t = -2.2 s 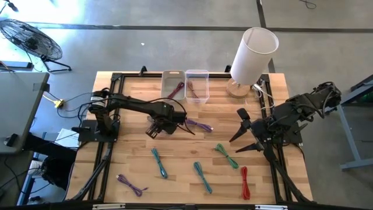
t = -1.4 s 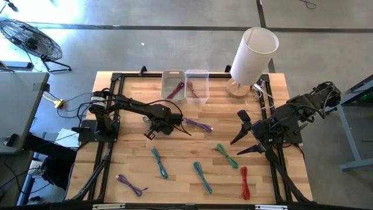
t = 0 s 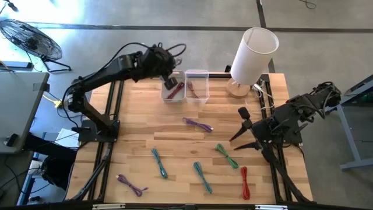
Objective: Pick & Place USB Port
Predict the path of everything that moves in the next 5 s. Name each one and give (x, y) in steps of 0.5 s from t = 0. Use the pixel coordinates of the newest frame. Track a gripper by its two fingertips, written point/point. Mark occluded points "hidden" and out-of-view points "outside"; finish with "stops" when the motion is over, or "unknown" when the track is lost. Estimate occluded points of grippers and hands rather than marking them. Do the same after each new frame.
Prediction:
gray coiled cable: (174, 70) (176, 79) (175, 82) (175, 84) (175, 86) (178, 87) stops
robot's left gripper: (173, 66)/(174, 67) (177, 75)/(178, 75) (176, 76)/(176, 76) (175, 79)/(176, 79) (173, 80)/(173, 80) (172, 80)/(176, 81) (188, 79)/(187, 84) (172, 118)/(171, 119) (149, 135)/(149, 135) (132, 161)/(132, 161) (123, 165)/(122, 168)
robot's right gripper: (233, 149)/(229, 142) (230, 143)/(227, 135) (230, 143)/(227, 135) (230, 143)/(227, 135) (230, 143)/(227, 135) (230, 143)/(227, 136) (231, 144)/(228, 136) (229, 142)/(227, 134) (230, 141)/(227, 134) (226, 133)/(225, 126) (219, 142)/(217, 135)

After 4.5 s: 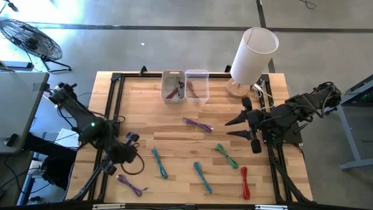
purple coiled cable: (131, 185) (131, 185) (131, 185) (131, 185) hidden hidden (146, 177) (156, 148) (153, 127) (166, 124) (179, 121)
robot's left gripper: (132, 161)/(132, 161) (123, 165)/(122, 168) (128, 180)/(123, 187) (129, 187)/(125, 194) (132, 183)/(128, 189) (129, 184)/(129, 185) (143, 179)/(143, 180) (156, 148)/(156, 148) (154, 129)/(154, 129) (163, 133)/(163, 133) (183, 123)/(183, 124)
robot's right gripper: (226, 133)/(225, 126) (219, 142)/(217, 135) (226, 156)/(223, 149) (241, 164)/(236, 157) (243, 168)/(238, 161) (243, 168)/(238, 161) (246, 170)/(240, 163) (234, 151)/(231, 144) (212, 138)/(210, 129) (206, 134)/(204, 120) (207, 136)/(205, 121)

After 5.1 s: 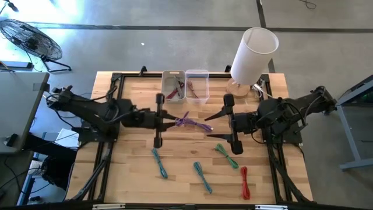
purple coiled cable: (182, 121) (190, 120) (193, 119) (194, 118) (195, 116) (196, 115) (196, 112) (203, 103) (206, 101) (200, 99) (197, 89)
robot's left gripper: (185, 122)/(185, 122) (194, 120)/(194, 120) (196, 119)/(196, 119) (197, 117)/(197, 117) (200, 117)/(200, 118) (201, 117)/(201, 117) (202, 115)/(202, 116) (202, 106)/(201, 112) (193, 98)/(192, 105) (164, 93)/(163, 101) (160, 99)/(158, 106)
robot's right gripper: (207, 135)/(205, 121) (204, 128)/(203, 114) (198, 127)/(197, 114) (198, 123)/(196, 111) (197, 123)/(196, 110) (197, 120)/(196, 108) (196, 111)/(196, 110) (200, 108)/(200, 108) (205, 97)/(205, 97) (190, 100)/(190, 100) (190, 81)/(190, 81)

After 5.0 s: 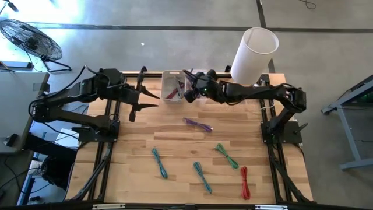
purple coiled cable: (198, 124) (198, 124) (198, 124) (198, 124) (198, 124) (198, 124) (198, 124) hidden hidden hidden (198, 104)
robot's left gripper: (160, 99)/(158, 106) (160, 100)/(159, 107) (159, 102)/(158, 108) (154, 110)/(152, 116) (152, 112)/(149, 118) (152, 111)/(150, 116) (152, 111)/(150, 116) (151, 111)/(149, 116) (150, 112)/(148, 117) (150, 112)/(148, 117) (147, 102)/(148, 107)
robot's right gripper: (190, 81)/(190, 81) (196, 76)/(196, 76) (190, 81)/(194, 77) (192, 112)/(192, 103) (205, 125)/(205, 116) (204, 128)/(203, 120) (203, 131)/(202, 123) (202, 130)/(201, 123) (203, 123)/(203, 123) (205, 122)/(205, 122) (204, 99)/(204, 99)

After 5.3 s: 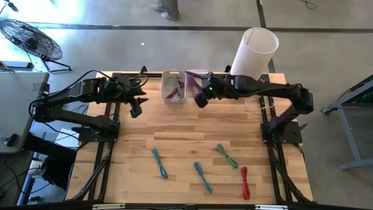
purple coiled cable: (198, 91) (198, 90) (196, 86) stops
robot's left gripper: (146, 94)/(148, 99) (142, 90)/(144, 95) (141, 86)/(143, 92) (141, 90)/(142, 95) (139, 91)/(139, 96) (138, 92)/(138, 98) (139, 96)/(139, 101) (146, 104)/(145, 109) (158, 120)/(157, 125) (168, 139)/(165, 145) (166, 159)/(162, 164)
robot's right gripper: (203, 90)/(203, 90) (203, 91)/(203, 91) (197, 88)/(197, 88) (195, 85)/(195, 85) (192, 85)/(192, 85) (193, 85)/(196, 85) (178, 78)/(180, 77) (195, 111)/(195, 108) (225, 139)/(224, 135) (252, 151)/(251, 148) (254, 154)/(253, 151)

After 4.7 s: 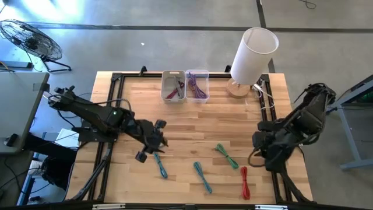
robot's left gripper: (168, 147)/(165, 152) (163, 163)/(158, 167) (160, 164)/(156, 168) (158, 160)/(154, 164) (160, 158)/(154, 165) (163, 158)/(155, 164) (162, 160)/(154, 164) (159, 162)/(158, 162) (165, 145)/(165, 146) (166, 102)/(166, 103) (167, 62)/(167, 62)
robot's right gripper: (254, 155)/(254, 151) (252, 152)/(252, 149) (253, 153)/(252, 150) (253, 154)/(252, 150) (252, 152)/(252, 149) (252, 152)/(251, 148) (250, 151)/(250, 147) (250, 150)/(249, 146) (250, 150)/(250, 146) (247, 146)/(246, 142) (243, 144)/(243, 140)

